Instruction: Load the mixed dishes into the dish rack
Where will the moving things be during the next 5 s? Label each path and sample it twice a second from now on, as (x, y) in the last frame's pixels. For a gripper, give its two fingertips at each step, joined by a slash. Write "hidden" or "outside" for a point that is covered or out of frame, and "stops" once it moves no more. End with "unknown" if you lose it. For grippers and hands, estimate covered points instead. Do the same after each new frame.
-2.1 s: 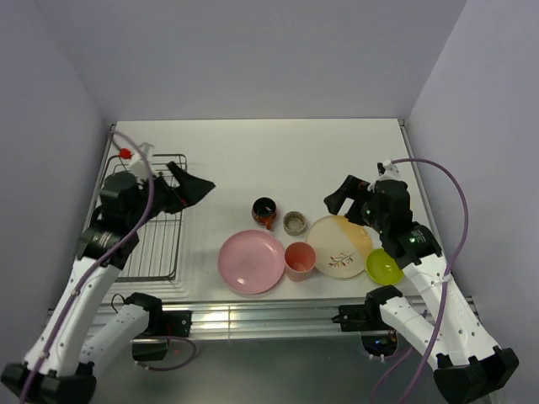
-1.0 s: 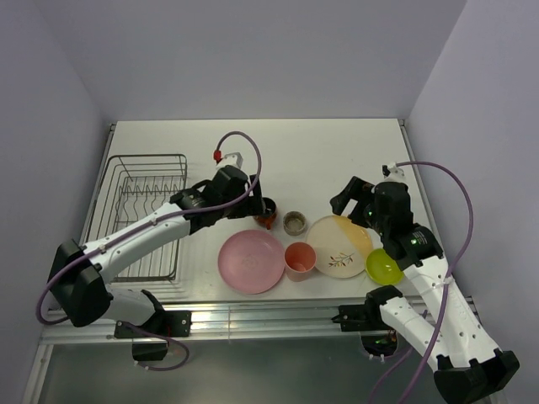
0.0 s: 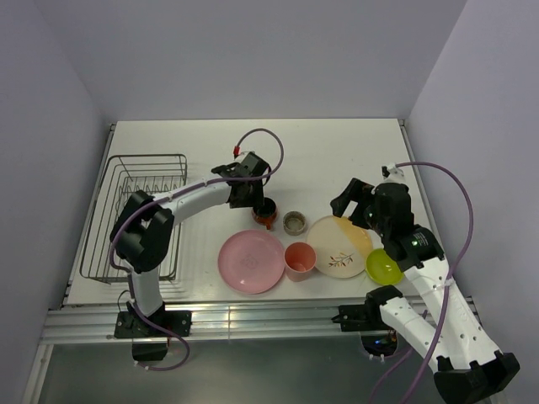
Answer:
red-brown mug: (264, 213) (264, 213) (261, 207) (254, 185) (259, 191) (250, 187) (242, 182) (239, 179) (236, 177) (224, 171) (191, 173)
robot's left gripper: (242, 205)/(258, 204) (249, 209)/(256, 209) (248, 207)/(248, 207) (243, 184)/(244, 184) (254, 191)/(254, 191) (247, 184)/(247, 184) (238, 178)/(238, 178) (239, 175)/(239, 175) (237, 174)/(237, 174) (200, 183)/(218, 172) (118, 202)/(141, 178)
robot's right gripper: (333, 201)/(359, 211) (331, 203)/(357, 213) (325, 206)/(350, 215) (312, 205)/(334, 211) (318, 201)/(342, 207) (294, 200)/(312, 206) (275, 204)/(281, 205) (246, 208)/(251, 209) (232, 201)/(233, 202) (221, 192)/(223, 191) (190, 191)/(193, 191)

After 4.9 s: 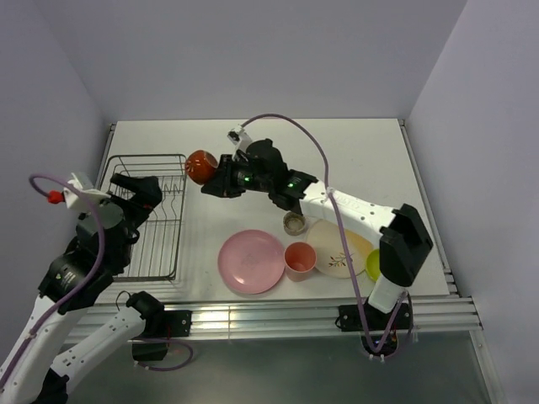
red-brown mug: (201, 167) (146, 198) (146, 216) (140, 227) (140, 228) (137, 231) stops
robot's left gripper: (132, 199)/(154, 177) (85, 211)/(103, 185) (82, 207)/(98, 182) (86, 206)/(103, 182) (86, 206)/(103, 182) (85, 205)/(103, 181) (86, 204)/(104, 180) (95, 199)/(117, 177) (166, 184)/(193, 172) (196, 187)/(220, 180) (198, 190)/(222, 184)
robot's right gripper: (201, 190)/(204, 189) (151, 215)/(154, 213) (159, 231)/(162, 229) (154, 242)/(157, 239) (158, 239)/(161, 235) (156, 242)/(161, 234) (151, 244)/(161, 229) (151, 205)/(171, 188) (320, 177)/(346, 183) (351, 226)/(372, 237) (355, 234)/(373, 246)

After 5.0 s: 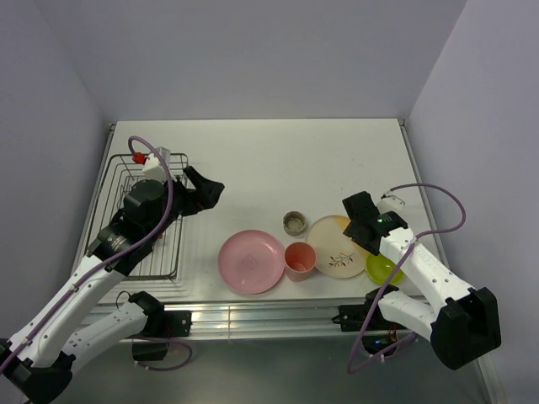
lime green bowl: (385, 267) (385, 267) (383, 269) (380, 266) (334, 204) (284, 180) (264, 176) (260, 183) stops
robot's left gripper: (198, 190)/(222, 184) (201, 191)/(225, 186) (201, 191)/(225, 187) (203, 194)/(228, 190) (214, 186)/(236, 187) (233, 185)/(255, 197) (237, 181)/(262, 194) (241, 179)/(268, 191) (241, 179)/(268, 190) (245, 180)/(271, 190) (248, 181)/(269, 190)
robot's right gripper: (355, 234)/(373, 246) (360, 243)/(375, 256) (364, 256)/(369, 260) (367, 252)/(367, 252) (322, 181)/(323, 181) (274, 164)/(274, 164) (262, 160)/(262, 160) (258, 166)/(258, 166) stops

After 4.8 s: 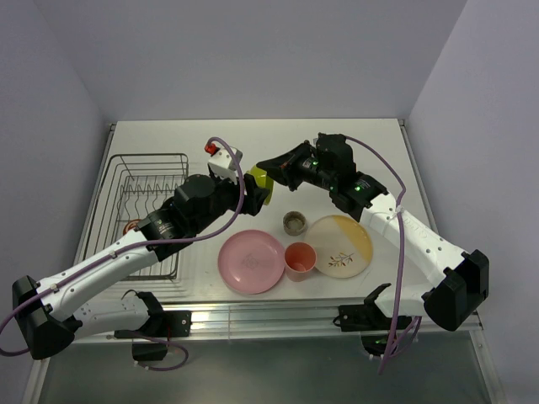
red-brown mug: (139, 233) (139, 233) hidden hidden (139, 233) (139, 233) (136, 236) (129, 240) (125, 241) stops
lime green bowl: (260, 184) (261, 184) (242, 181) (204, 187) (163, 205) (158, 218) (155, 227) (150, 234) (149, 237) (157, 237) (161, 237)
robot's left gripper: (247, 181)/(269, 190) (247, 182)/(268, 190) (239, 182)/(261, 189) (184, 182)/(210, 183) (150, 202)/(175, 198) (147, 213)/(172, 209) (147, 222)/(171, 217) (135, 229)/(158, 222) (140, 232)/(162, 226) (135, 229)/(165, 220) (144, 207)/(175, 194)
robot's right gripper: (258, 166)/(258, 166) (258, 166)/(258, 166) (255, 155)/(264, 171) (281, 164)/(293, 177) (288, 172)/(303, 182) (290, 178)/(304, 188) (297, 180)/(310, 189) (295, 178)/(308, 188) (295, 185)/(310, 193) (298, 192)/(315, 198) (296, 216)/(314, 217)

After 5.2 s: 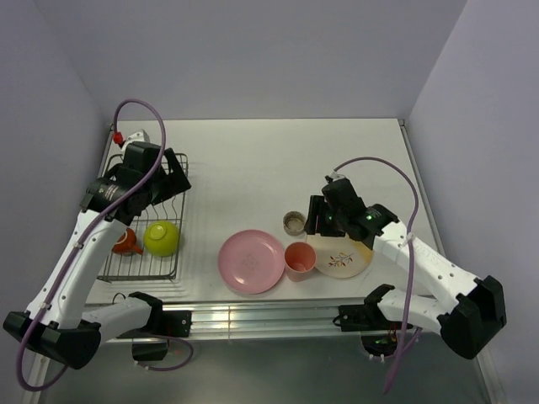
salmon pink tumbler: (300, 261) (300, 261) (300, 257) (298, 222) (292, 198) (275, 200) (272, 193) (274, 192) (240, 173) (167, 200) (139, 225)
pink plate: (252, 262) (252, 262) (249, 261) (225, 258) stops
robot's left gripper: (154, 196)/(185, 182) (179, 204)/(208, 194) (187, 202)/(215, 194) (202, 197)/(228, 191) (232, 194)/(247, 198) (244, 197)/(250, 209) (250, 199)/(253, 214) (255, 198)/(258, 207) (226, 187)/(236, 191) (155, 212)/(175, 199) (133, 238)/(151, 221)
robot's right gripper: (305, 228)/(322, 229) (311, 240)/(326, 241) (309, 256)/(313, 256) (316, 218)/(316, 218) (310, 197)/(310, 197) (290, 198)/(290, 198) (286, 192)/(286, 192) (285, 192)/(285, 192) (289, 176)/(300, 188) (307, 181)/(328, 190) (294, 199)/(317, 203)

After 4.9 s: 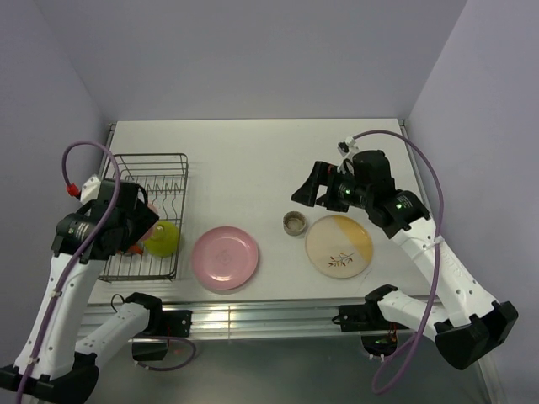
salmon pink tumbler: (139, 221) (139, 239) (144, 251) (151, 256) stops
robot's left gripper: (134, 236)/(152, 218) (133, 253)/(151, 236) (136, 262)/(153, 244) (144, 264)/(161, 246) (141, 270)/(164, 246) (133, 263)/(156, 237) (107, 258)/(129, 228) (113, 242)/(113, 242) (116, 237)/(116, 237) (108, 199)/(118, 185) (135, 196)/(150, 182)
robot's right gripper: (293, 196)/(316, 201) (292, 204)/(315, 209) (291, 205)/(315, 209) (291, 205)/(314, 208) (289, 206)/(313, 209) (287, 208)/(312, 211) (283, 213)/(307, 215) (274, 214)/(300, 214) (275, 215)/(301, 215) (273, 223)/(299, 223) (276, 218)/(302, 216)

